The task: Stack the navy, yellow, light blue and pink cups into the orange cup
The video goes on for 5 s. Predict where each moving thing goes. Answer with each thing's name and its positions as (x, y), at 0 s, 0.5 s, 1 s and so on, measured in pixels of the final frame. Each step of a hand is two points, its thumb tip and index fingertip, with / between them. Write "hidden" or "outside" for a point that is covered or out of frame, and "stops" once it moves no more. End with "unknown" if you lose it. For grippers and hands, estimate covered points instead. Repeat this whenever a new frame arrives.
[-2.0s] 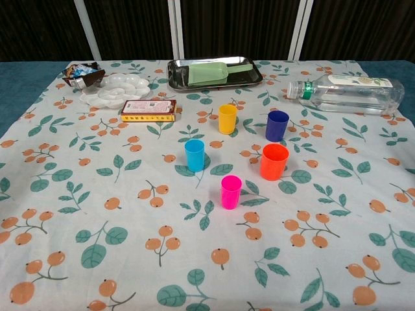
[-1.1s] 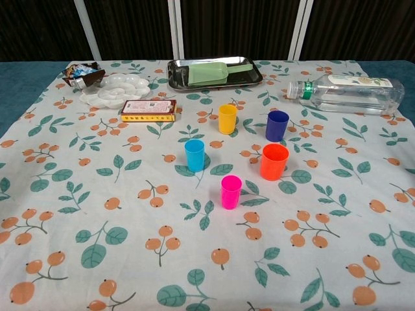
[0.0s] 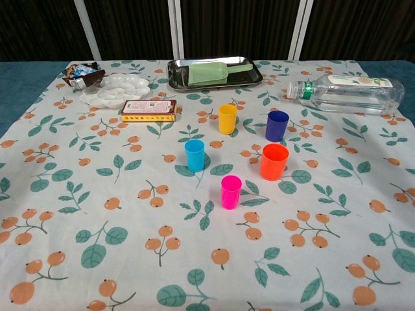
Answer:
navy cup: (277, 126) (277, 126) (277, 126) (277, 126) (277, 126) (276, 126) (278, 126) (278, 127) (279, 122) (294, 111) (294, 111)
five-fingered robot hand: outside (365, 126)/(327, 78) (325, 130)/(295, 83) (303, 131)/(281, 94) (288, 128)/(272, 103) (279, 125)/(267, 108) (280, 126)/(270, 113) (282, 129)/(273, 113) (284, 123)/(275, 107) (302, 111)/(287, 95) (303, 114)/(285, 96)

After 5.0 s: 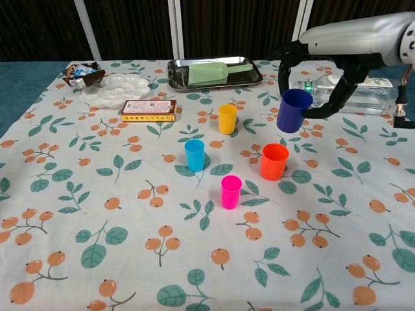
navy cup: (294, 111) (287, 126) (284, 131) (281, 134) (277, 144) (274, 160) stops
five-fingered robot hand: (303, 114)/(285, 96) (297, 130)/(279, 111) (294, 135)/(276, 115) (289, 138)/(273, 119) (288, 144)/(268, 120) (287, 137)/(255, 92) (272, 104)/(246, 60) (247, 106)/(230, 76) (237, 115)/(225, 93) (236, 122)/(226, 105) (232, 122)/(224, 106)

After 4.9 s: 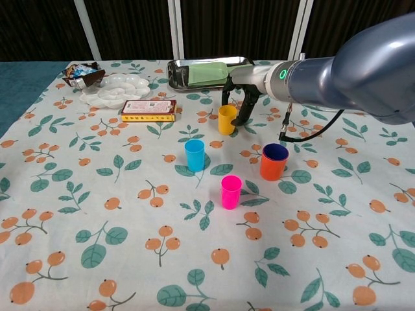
yellow cup: (227, 120) (227, 121) (224, 117) (250, 103) (292, 112) (297, 130) (286, 135) (279, 139) (279, 147) (275, 159) (275, 159)
five-fingered robot hand: (233, 122)/(224, 106) (230, 122)/(223, 107) (228, 117)/(221, 102) (255, 102)/(244, 87) (300, 113)/(285, 97) (306, 132)/(291, 115) (296, 137)/(281, 121) (287, 142)/(273, 125) (285, 145)/(268, 125) (266, 136)/(238, 98) (225, 139)/(196, 90)

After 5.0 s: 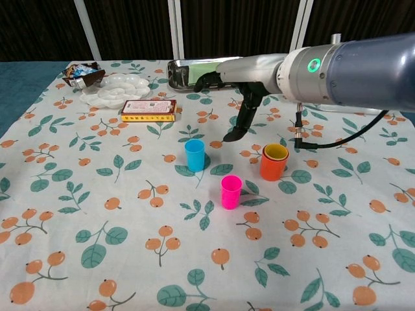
light blue cup: (195, 155) (195, 155) (195, 155) (195, 155) (195, 156) (196, 149) (246, 120) (292, 122) (292, 133) (284, 141) (281, 145)
five-fingered robot hand: (225, 139)/(196, 90) (207, 150)/(186, 115) (201, 159)/(185, 133) (198, 154)/(189, 138) (197, 156)/(191, 141) (199, 149)/(193, 133) (252, 118)/(243, 103) (301, 119)/(289, 104) (300, 131)/(289, 115) (292, 139)/(281, 123) (287, 144)/(278, 128)

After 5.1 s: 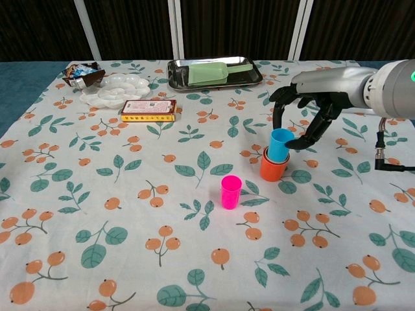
light blue cup: (280, 146) (275, 159) (275, 159) (275, 159) (275, 159) hidden hidden hidden hidden (275, 159) (275, 159)
pink cup: (231, 192) (231, 192) (231, 192) (231, 192) (231, 192) (231, 192) (231, 192) (231, 190) (231, 187) (250, 136) (267, 128)
five-fingered robot hand: (287, 144)/(277, 129) (288, 146)/(260, 106) (297, 181)/(246, 121) (269, 201)/(229, 148) (247, 201)/(218, 163) (239, 196)/(218, 170) (238, 195)/(222, 175) (238, 192)/(225, 175) (237, 188)/(225, 171) (257, 134)/(244, 118) (274, 124)/(262, 111)

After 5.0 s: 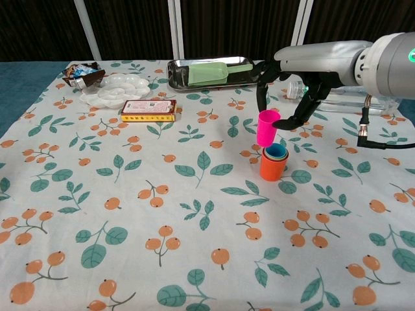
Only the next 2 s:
pink cup: (267, 128) (275, 134) (279, 137) (281, 144) (276, 158)
five-fingered robot hand: (274, 124)/(262, 111) (281, 131)/(269, 117) (286, 133)/(274, 120) (288, 140)/(276, 127) (321, 126)/(289, 70)

